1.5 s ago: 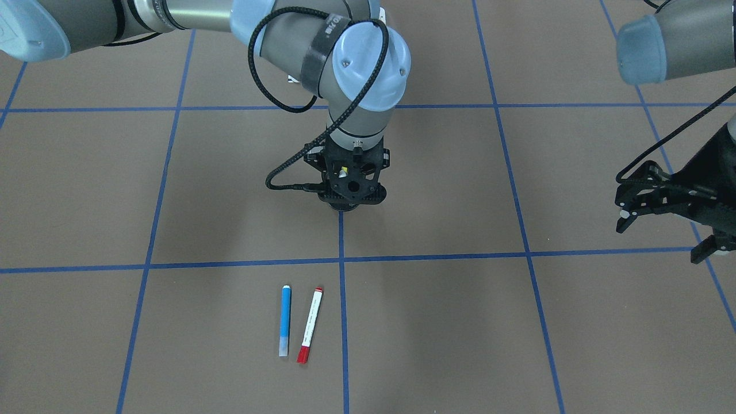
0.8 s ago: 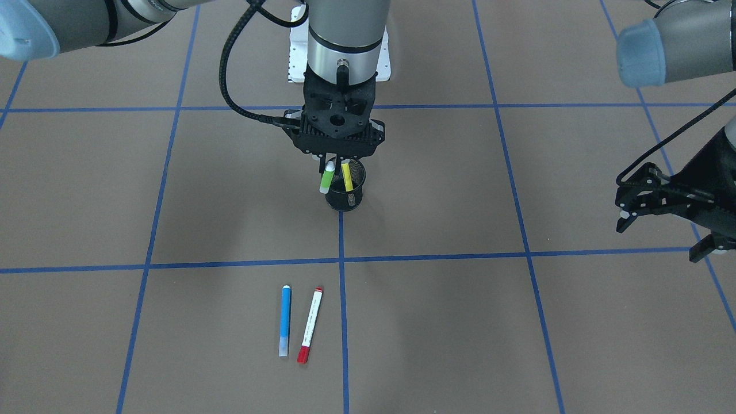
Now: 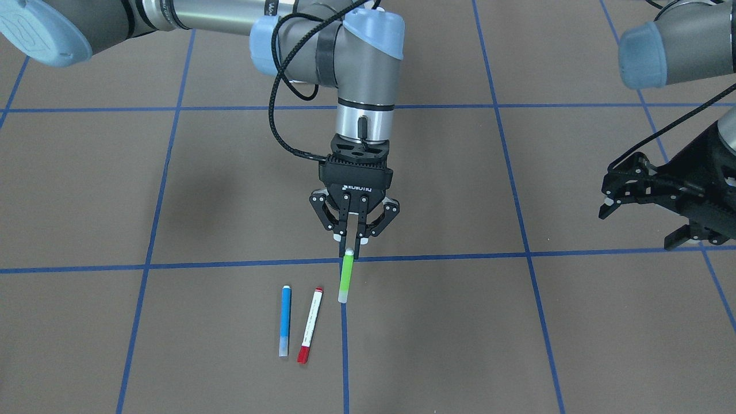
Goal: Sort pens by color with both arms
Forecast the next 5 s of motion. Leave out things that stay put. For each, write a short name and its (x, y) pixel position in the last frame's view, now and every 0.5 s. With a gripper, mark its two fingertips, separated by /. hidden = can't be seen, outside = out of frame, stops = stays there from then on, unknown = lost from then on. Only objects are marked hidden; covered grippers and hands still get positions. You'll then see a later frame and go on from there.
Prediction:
green marker: (346, 276) (344, 308) (342, 339) (348, 328) (352, 321) stops
robot's left gripper: (663, 245)/(603, 215) (664, 245)/(604, 217) (665, 246)/(604, 218) (665, 247)/(605, 219) (664, 246)/(604, 217) (651, 232)/(590, 209) (586, 211)/(529, 192) (498, 179)/(443, 171) (414, 153)/(364, 154) (374, 141)/(332, 144) (366, 147)/(337, 150)
robot's right gripper: (353, 257)/(343, 256) (349, 296)/(339, 294) (351, 318)/(341, 316) (360, 312)/(346, 309) (389, 304)/(342, 297) (394, 311)/(340, 307) (350, 316)/(292, 311) (258, 296)/(197, 298) (165, 269)/(101, 279) (123, 255)/(57, 273) (119, 253)/(52, 271)

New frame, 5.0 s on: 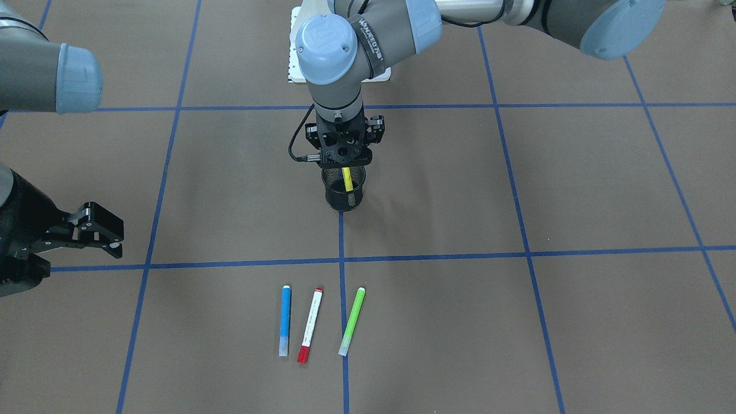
robot's left gripper: (365, 148)/(337, 151) (361, 153)/(337, 155) (356, 149)/(335, 151) (352, 152)/(336, 153) (347, 157)/(338, 157) stops

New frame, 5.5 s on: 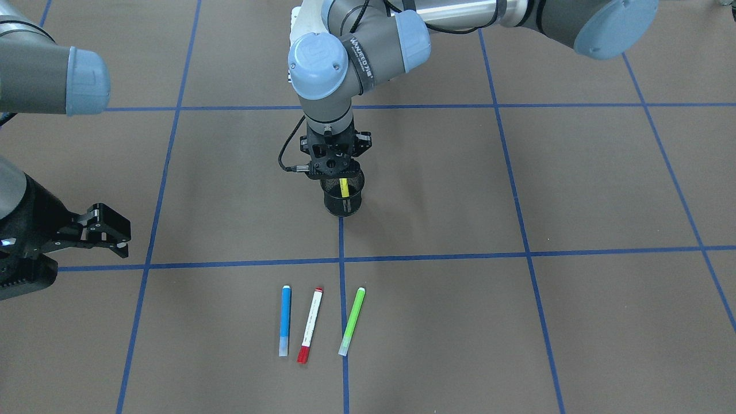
yellow marker: (344, 184) (341, 183) (341, 177) (346, 181) (356, 202) (366, 223) (374, 258) (381, 293) (388, 328) stops
robot's left gripper: (347, 161)/(336, 162) (344, 160)/(336, 160) (343, 153)/(334, 153) (350, 133)/(341, 133) (364, 143)/(355, 143) (374, 192)/(365, 191) (383, 272)/(374, 271) (397, 301)/(389, 300) (403, 305)/(383, 301) (414, 300)/(371, 292) (458, 287)/(412, 279)
robot's right gripper: (125, 253)/(59, 270) (125, 253)/(59, 270) (125, 253)/(60, 270) (125, 253)/(59, 270) (126, 253)/(60, 270) (128, 252)/(64, 269) (129, 252)/(65, 269) (129, 253)/(66, 270) (130, 253)/(67, 270) (125, 254)/(61, 272) (60, 262)/outside

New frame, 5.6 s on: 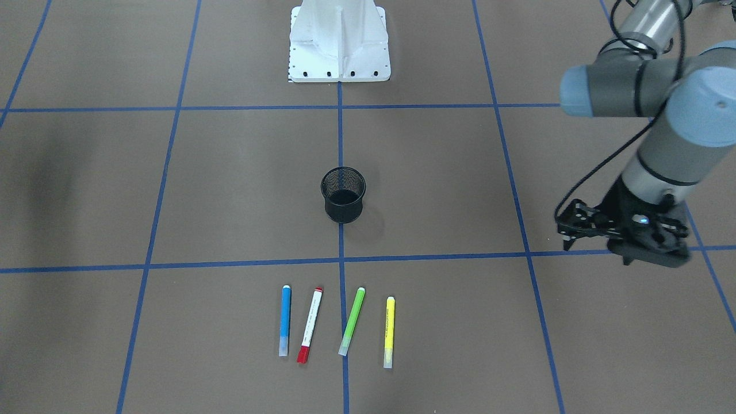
robot's left gripper: (622, 261)/(567, 248) outside/(721, 225) outside outside outside outside stops

